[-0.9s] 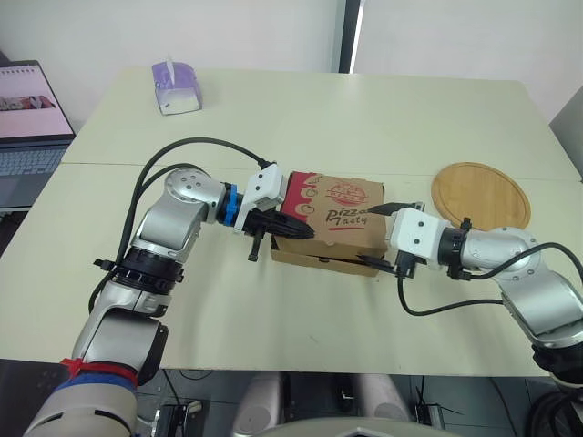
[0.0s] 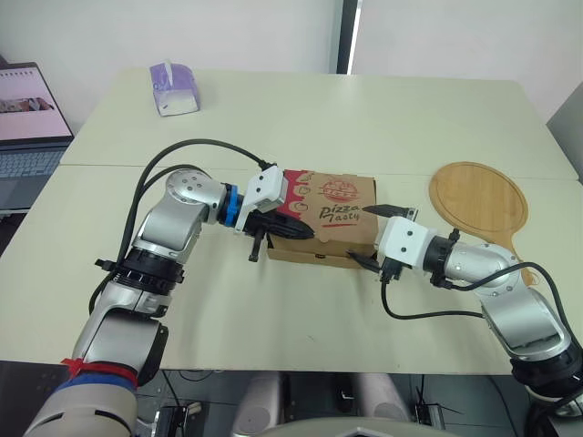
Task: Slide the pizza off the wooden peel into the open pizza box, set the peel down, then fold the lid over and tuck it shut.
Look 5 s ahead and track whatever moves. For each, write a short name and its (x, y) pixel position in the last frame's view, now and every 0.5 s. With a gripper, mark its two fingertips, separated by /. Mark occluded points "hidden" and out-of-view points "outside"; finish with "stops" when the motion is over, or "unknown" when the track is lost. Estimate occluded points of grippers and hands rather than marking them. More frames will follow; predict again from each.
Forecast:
cardboard pizza box: (325, 218) (327, 219) (324, 219) (323, 220) (322, 220) (326, 220) (328, 220) (329, 220) (328, 221) (330, 225) (332, 231)
left gripper: (314, 232)/(313, 236) (309, 235)/(308, 239) (307, 235)/(306, 239) (286, 220)/(285, 224) (264, 206)/(263, 209) (269, 225)/(268, 229) (277, 231)/(276, 234) (285, 227)/(284, 230) (276, 225)/(276, 229) (269, 223)/(270, 227) (254, 236)/(254, 240)
right gripper: (362, 208)/(347, 252) (411, 194)/(387, 233) (374, 245)/(373, 249) (364, 245)/(363, 249) (354, 246)/(353, 249) (354, 246)/(353, 249) (353, 246)/(352, 250) (351, 247)/(350, 250) (366, 233)/(365, 237) (386, 220)/(385, 223) (406, 227)/(405, 231)

